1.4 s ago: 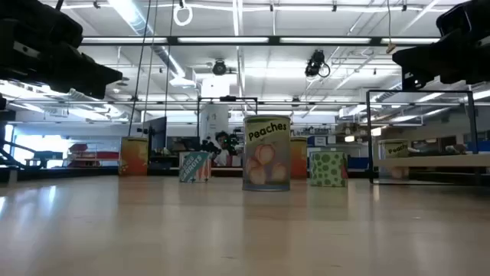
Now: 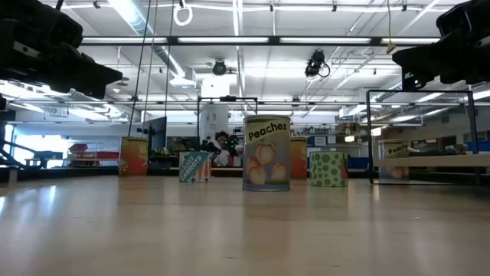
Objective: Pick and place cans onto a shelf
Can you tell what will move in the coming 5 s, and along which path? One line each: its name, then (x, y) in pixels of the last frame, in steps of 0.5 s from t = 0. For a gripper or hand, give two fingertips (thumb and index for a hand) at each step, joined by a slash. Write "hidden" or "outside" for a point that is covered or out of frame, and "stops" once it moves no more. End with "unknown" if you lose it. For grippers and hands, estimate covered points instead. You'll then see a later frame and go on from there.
robot's right gripper: (393, 59)/(391, 60) (393, 59)/(391, 60) (393, 58)/(391, 60) (393, 58)/(391, 60) (393, 58)/(391, 60) (386, 47)/(384, 47) outside (366, 21)/(367, 24) (351, 67)/(372, 69) (360, 130)/(388, 127) (368, 142)/(396, 136)

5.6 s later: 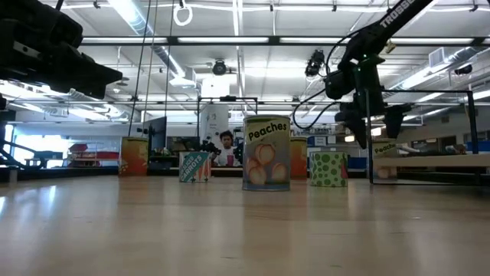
peaches can: (382, 159) (361, 158) (361, 158) (361, 158) (361, 158) (363, 158) (365, 158) (361, 154) (345, 116) (317, 35) (386, 48)
robot's right gripper: (364, 149)/(393, 146) (352, 132)/(371, 136) (370, 131)/(355, 132) (368, 134)/(356, 137) (342, 123)/(358, 126) (341, 141)/(363, 141) (351, 144)/(373, 143) (352, 150)/(373, 150) (328, 108)/(348, 108) (295, 9)/(322, 27) outside

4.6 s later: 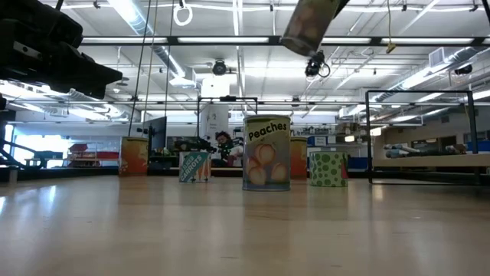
peaches can: (312, 19) (405, 55) (468, 90) (420, 117) (414, 125) stops
peaches can: (266, 153) (266, 153) (266, 153) (266, 153) (266, 153) (266, 153) (266, 153) (266, 153) (273, 153) (281, 153) (284, 145)
robot's right gripper: outside/(332, 18) (467, 4)/outside (445, 82)/outside (394, 106)/(444, 105) (389, 108)/(444, 106) (369, 69)/(414, 79) (276, 50)/(284, 75) (257, 90)/(245, 99) (270, 114)/(248, 122) (305, 134)/(274, 139) (295, 132)/(266, 135)

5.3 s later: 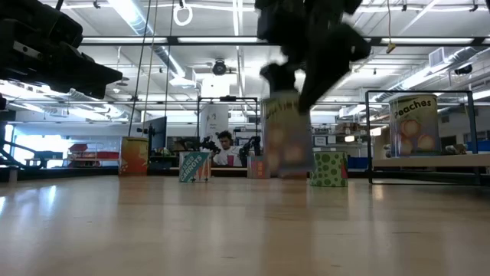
peaches can: (287, 133) (368, 47) (434, 33) (465, 87) (469, 120) (466, 119) (469, 123) stops
hand on the left: outside outside outside outside outside outside outside outside outside (219, 122)/(215, 131) (205, 79)/(197, 77)
robot's left gripper: (120, 77)/(120, 77) (120, 77)/(120, 77) (120, 77)/(120, 77) (120, 77)/(120, 77) (120, 77)/(120, 77) (120, 77)/(120, 77) (120, 77)/(120, 77) (120, 77)/(120, 77) (122, 63)/(122, 63) (132, 64)/(132, 64) (160, 56)/(160, 52)
robot's right gripper: (302, 107)/(273, 115) outside/(344, 7) outside/(423, 14) (483, 75)/(452, 83) (481, 102)/(453, 105) (477, 101)/(452, 106) (479, 108)/(456, 114) (481, 107)/(457, 114) (488, 106)/(463, 115) stops

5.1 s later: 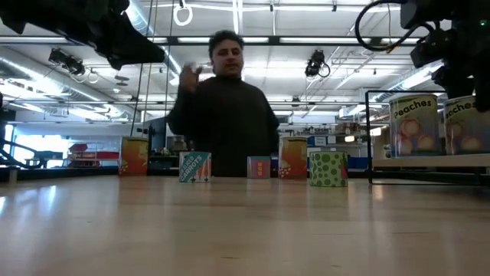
hand on the left: (201, 68)/(192, 64) (206, 112)/(201, 116) (296, 106)/(297, 114) (320, 65)/(326, 71) (245, 99)/(240, 102) outside outside outside outside outside outside
hand on the right: outside outside outside outside outside (316, 149)/(337, 156) (321, 148)/(335, 154) (338, 146)/(342, 153) (348, 165)/(351, 172) outside (220, 151)/(218, 159)
robot's left gripper: (163, 59)/(163, 54) (166, 70)/(167, 65) (149, 76)/(159, 70) (125, 110)/(145, 108) (129, 126)/(150, 124) (131, 124)/(145, 124) (125, 130)/(148, 130) (125, 135)/(149, 135) (122, 136)/(145, 138) (126, 132)/(147, 132) (131, 131)/(152, 131)
robot's right gripper: (486, 112)/(461, 116) (461, 77)/(444, 86) (377, 8)/(368, 32) outside/(302, 5) (291, 4)/(283, 33) (294, 5)/(285, 33) (293, 10)/(284, 36) stops

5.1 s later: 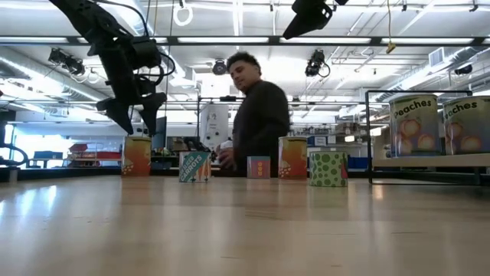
tall orange and yellow can: (136, 156) (136, 156) (136, 156) (136, 156) (137, 156) (137, 156) (135, 156) (155, 141) (203, 134) (261, 140) (318, 146)
robot's left gripper: (131, 131)/(152, 131) (137, 130)/(157, 128) (133, 121)/(151, 120) (128, 125)/(150, 123) (127, 135)/(149, 133) (127, 135)/(149, 134) (126, 145)/(148, 144) (145, 139)/(160, 138) (197, 78)/(207, 68) (278, 86)/(298, 71) (303, 127)/(334, 117)
robot's right gripper: (294, 12)/(285, 37) (294, 12)/(285, 37) (294, 12)/(285, 37) (297, 6)/(286, 36) (297, 6)/(286, 36) (297, 6)/(286, 36) (297, 6)/(286, 36) (298, 11)/(288, 37) outside/(332, 22) outside (413, 14)/(359, 51)

